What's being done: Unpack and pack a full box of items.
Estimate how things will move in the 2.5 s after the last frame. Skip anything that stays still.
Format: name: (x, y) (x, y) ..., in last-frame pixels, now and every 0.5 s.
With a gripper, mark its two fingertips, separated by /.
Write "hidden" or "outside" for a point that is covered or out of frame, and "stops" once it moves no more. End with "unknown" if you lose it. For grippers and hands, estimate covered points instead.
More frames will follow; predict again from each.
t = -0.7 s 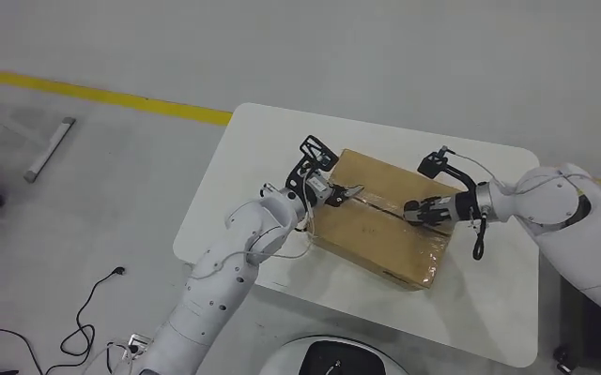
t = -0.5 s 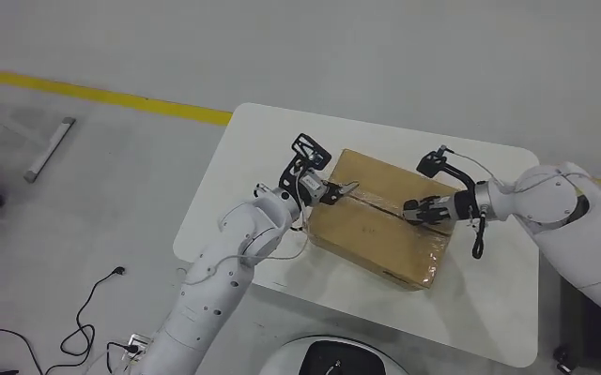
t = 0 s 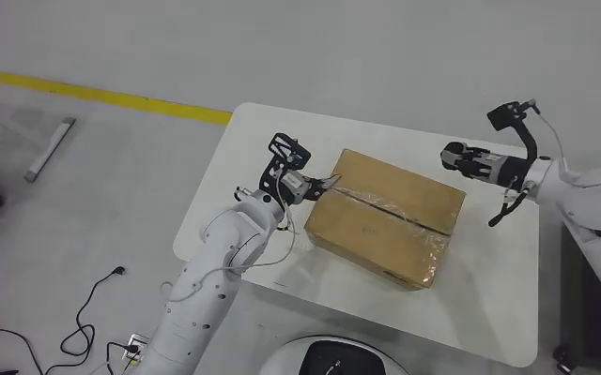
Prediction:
robot's left gripper: (292, 142)/(342, 180) (291, 145)/(341, 184) (291, 145)/(341, 184) (263, 143)/(318, 173) stops
robot's right gripper: (438, 156)/(439, 156) (453, 140)/(453, 140) (554, 153)/(555, 153) (555, 184)/(564, 185) (526, 187)/(599, 197) (525, 188)/(599, 198)

